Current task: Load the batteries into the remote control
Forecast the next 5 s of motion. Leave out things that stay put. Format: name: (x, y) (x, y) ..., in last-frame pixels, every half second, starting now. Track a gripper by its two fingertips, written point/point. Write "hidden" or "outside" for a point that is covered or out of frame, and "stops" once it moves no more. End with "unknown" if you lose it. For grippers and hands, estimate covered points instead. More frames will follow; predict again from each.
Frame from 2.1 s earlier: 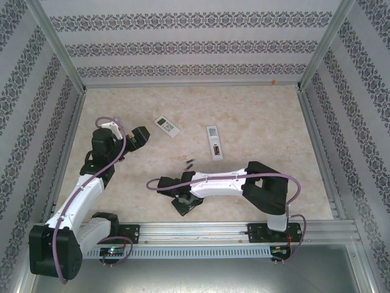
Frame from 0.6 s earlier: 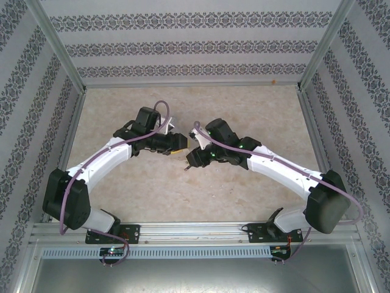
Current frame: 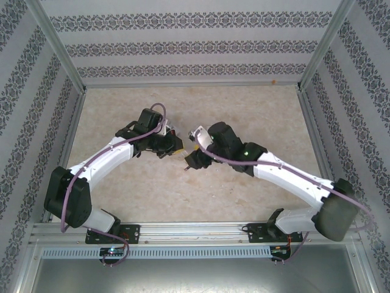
long white battery cover: (185, 153) hidden hidden hidden hidden hidden hidden (218, 151) stops
robot's left gripper: (185, 148)/(185, 148) (177, 145)/(178, 145) (176, 144)/(176, 143) (152, 131)/(169, 120) (150, 128)/(170, 124) (151, 127)/(171, 123) stops
robot's right gripper: (184, 157)/(192, 148) (176, 154)/(181, 146) (174, 147)/(175, 146) (194, 133)/(194, 132) (213, 151)/(213, 151) (213, 152)/(213, 152) (216, 148)/(216, 148) (214, 148)/(216, 149) (216, 146)/(221, 148) (211, 141)/(217, 141) (210, 144)/(219, 144)

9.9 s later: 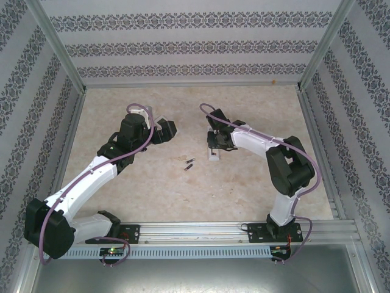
robot's right gripper: (211, 142)/(216, 142) (209, 142)/(214, 142) (208, 144)/(215, 144) (209, 142)/(215, 142) (210, 147)/(212, 146) (210, 148)/(212, 148) (210, 151)/(213, 151) (212, 133)/(215, 134) (209, 143)/(211, 143) (209, 144)/(210, 144) (210, 138)/(210, 138)

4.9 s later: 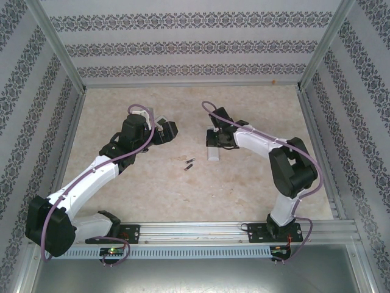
long white remote control: (213, 143) (213, 143) (213, 144) (212, 145) (211, 145) (211, 145) (211, 146) (211, 146) (211, 146) (210, 146) (194, 148)
long white battery cover: (213, 153) (213, 153) hidden (214, 156) (214, 156) (214, 156) (213, 156) (213, 156) (213, 156) (212, 157) (196, 157)
robot's left gripper: (158, 131)/(176, 126) (158, 131)/(176, 127) (169, 136)/(185, 132) (168, 135)/(184, 131) (168, 135)/(185, 132) (168, 136)/(185, 132) (168, 136)/(185, 132) (168, 136)/(185, 133) (167, 137)/(185, 133) (164, 137)/(182, 133) (172, 133)/(187, 126)
robot's right gripper: (210, 140)/(210, 140) (208, 147)/(209, 147) (209, 151)/(209, 151) (215, 138)/(216, 138) (212, 142)/(213, 142) (209, 146)/(209, 146) (207, 139)/(207, 139) (208, 151)/(209, 151) (207, 147)/(215, 148) (205, 150)/(214, 150) (187, 146)/(191, 147)

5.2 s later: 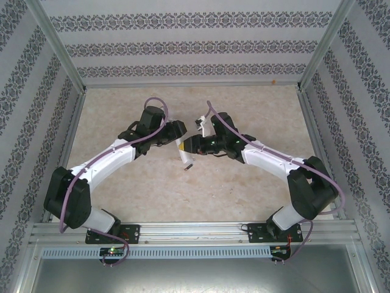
long white remote control: (183, 148) (187, 138) hidden hidden (213, 137) stops
white remote with display: (167, 126) (167, 126) (167, 126) (167, 126) (168, 126) (172, 123) (176, 121) (176, 121) (175, 123) (174, 129) (162, 129)
long white battery cover: (186, 157) (190, 148) hidden hidden hidden hidden hidden hidden hidden hidden hidden
robot's left gripper: (178, 133)/(186, 128) (185, 122)/(189, 121) (208, 124)/(212, 125) (212, 121)/(223, 123) (157, 110)/(170, 103) (157, 130)/(173, 120) (159, 134)/(175, 124) (130, 135)/(147, 124) (132, 142)/(149, 132) (134, 142)/(145, 127) (149, 136)/(154, 125)
robot's right gripper: (180, 147)/(184, 148) (207, 126)/(218, 128) (242, 134)/(257, 140) (243, 138)/(258, 144) (223, 138)/(239, 142) (217, 135)/(233, 139) (201, 126)/(217, 124) (173, 119)/(188, 109) (174, 132)/(182, 124) (175, 137)/(182, 133) (165, 139)/(171, 135)

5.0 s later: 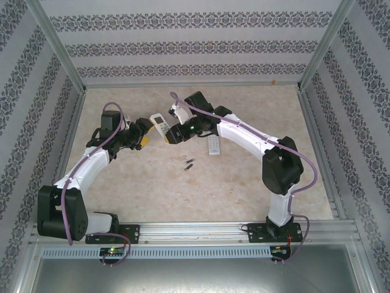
white remote with display: (162, 129) (165, 129) (157, 137) (154, 141) (149, 144) (155, 133) (160, 110) (152, 100) (152, 104) (152, 107) (149, 107)
short white battery cover: hidden hidden hidden hidden hidden hidden (170, 116) (162, 107) (164, 112) (176, 119) (190, 123)
robot's left gripper: (149, 137)/(154, 125) (148, 133)/(153, 121) (152, 129)/(153, 126) (148, 133)/(149, 131) (143, 140)/(144, 137) (138, 138)/(144, 122) (145, 105)/(149, 95) (146, 91)/(145, 89) (146, 95)/(146, 94) (147, 97)/(147, 96) (143, 103)/(143, 101)
robot's right gripper: (165, 139)/(171, 135) (167, 138)/(173, 135) (161, 146)/(167, 143) (161, 145)/(171, 134) (157, 153)/(159, 143) (157, 146)/(159, 143) (165, 111)/(166, 110) (157, 105)/(157, 106) (158, 109)/(159, 110) (166, 115)/(167, 116) (179, 117)/(180, 118)

